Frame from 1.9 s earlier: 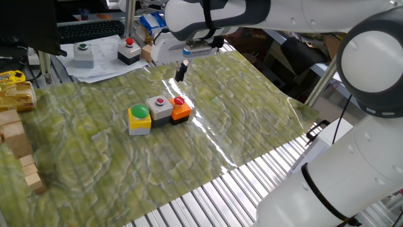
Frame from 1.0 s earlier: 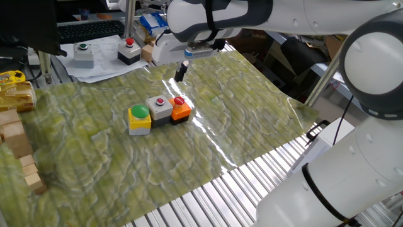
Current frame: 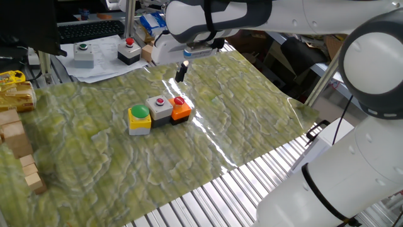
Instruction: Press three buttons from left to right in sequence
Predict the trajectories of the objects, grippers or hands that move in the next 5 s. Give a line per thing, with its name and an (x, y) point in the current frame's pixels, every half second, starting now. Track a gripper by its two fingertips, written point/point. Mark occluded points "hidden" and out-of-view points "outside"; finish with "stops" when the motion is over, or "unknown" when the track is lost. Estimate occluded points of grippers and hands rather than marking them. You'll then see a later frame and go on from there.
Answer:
gripper: (179, 80)/(179, 80) (179, 81)/(179, 81) (180, 80)/(180, 80) (180, 80)/(180, 80) (181, 80)/(181, 80) (182, 80)/(182, 80) (186, 79)/(186, 79) (190, 81)/(190, 81) (188, 88)/(188, 88) (186, 92)/(186, 92) (185, 92)/(185, 92)

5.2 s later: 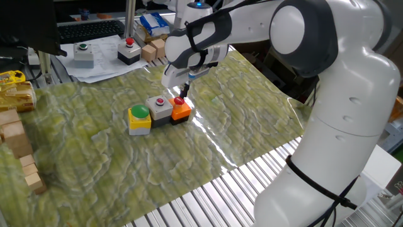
gripper: (183, 97)/(183, 97) (182, 98)/(182, 98) (180, 101)/(180, 101) (179, 100)/(179, 100) (180, 98)/(180, 98) (180, 87)/(180, 87) (180, 87)/(180, 87) (180, 87)/(180, 87) (180, 87)/(180, 87) (182, 84)/(163, 91) (176, 91)/(158, 98)

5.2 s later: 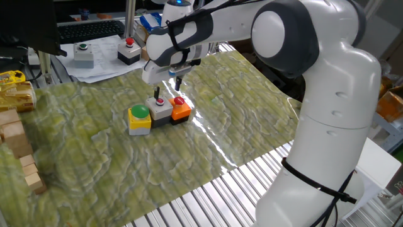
gripper: (175, 91)/(158, 98) (177, 87)/(159, 94) (178, 89)/(160, 96) (180, 91)/(162, 98) (180, 91)/(163, 98) (179, 92)/(162, 100) (178, 93)/(161, 100) (181, 90)/(163, 98) (182, 84)/(164, 91) stops

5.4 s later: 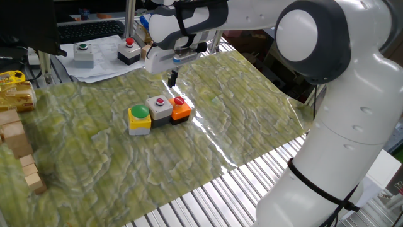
gripper: (182, 84)/(164, 91) (167, 91)/(167, 91) (155, 101)/(155, 101) (152, 106)/(152, 106) (148, 106)/(148, 106) (147, 108)/(147, 108) stops

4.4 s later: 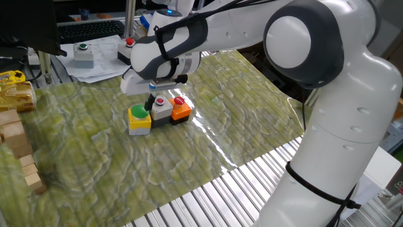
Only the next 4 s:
gripper: (148, 109)/(148, 109) (148, 109)/(148, 109) (142, 109)/(142, 109) (141, 108)/(141, 108) (139, 108)/(139, 108) (138, 108)/(138, 108) (138, 107)/(138, 107) (144, 101)/(144, 101) (154, 99)/(154, 99)

